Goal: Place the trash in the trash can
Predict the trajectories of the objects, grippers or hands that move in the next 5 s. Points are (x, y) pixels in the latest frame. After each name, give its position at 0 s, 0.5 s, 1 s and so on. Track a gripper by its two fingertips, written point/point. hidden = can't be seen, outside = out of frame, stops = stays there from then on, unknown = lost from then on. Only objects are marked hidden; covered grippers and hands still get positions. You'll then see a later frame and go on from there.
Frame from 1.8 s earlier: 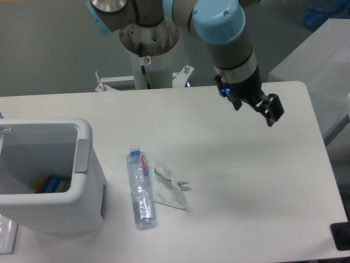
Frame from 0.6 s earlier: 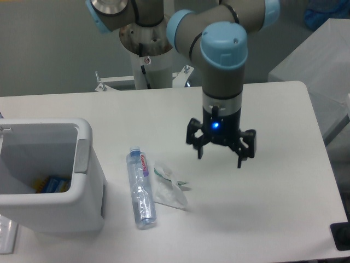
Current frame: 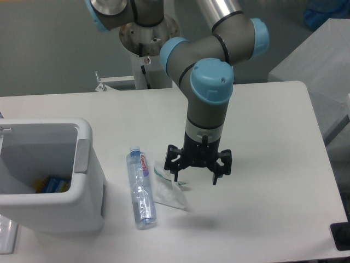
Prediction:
crumpled white plastic wrapper: (170, 187) (170, 187) (170, 187) (170, 187) (173, 187) (182, 190) (179, 197) (143, 181) (71, 147) (32, 144) (37, 168)
gripper: (212, 181)/(177, 178) (209, 191)/(175, 189) (201, 198)/(168, 196) (199, 196)/(168, 194) (191, 194)/(177, 194) (183, 194)/(183, 194) (186, 201)/(186, 201) (153, 168)/(153, 168) (65, 136)/(65, 136) (5, 135)/(5, 135) (16, 166)/outside

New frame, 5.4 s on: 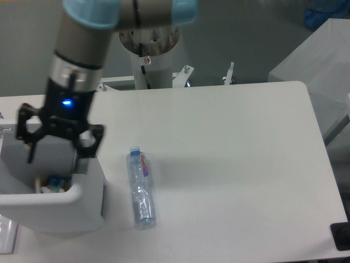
clear plastic bottle: (141, 188) (141, 188) (141, 188) (141, 188) (141, 188) (141, 188) (141, 188) (144, 189) (156, 194) (170, 193) (136, 153)
gripper: (73, 169)/(24, 158) (159, 181)/(114, 179) (185, 209)/(149, 214) (182, 215)/(150, 221) (167, 216)/(136, 221) (161, 216)/(131, 220) (161, 215)/(135, 219) (156, 217)/(140, 219) (176, 229)/(157, 232) (197, 224)/(173, 224) (161, 172)/(130, 168)

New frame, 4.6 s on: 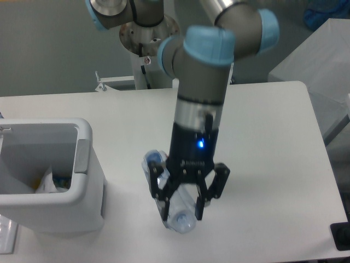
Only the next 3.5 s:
crumpled white plastic wrapper: (49, 185) (49, 185) (49, 185) (49, 185) (49, 185) (47, 185) (39, 186) (36, 186)
clear plastic bottle: (170, 191) (131, 148) (56, 131) (32, 153) (30, 162) (30, 168) (37, 181) (39, 185)
gripper: (195, 220)/(170, 220) (149, 167)/(117, 162) (61, 151)/(29, 141) (27, 176)/outside (26, 188)/outside (34, 193)/outside (97, 196)/(46, 181) (203, 191)/(156, 188)

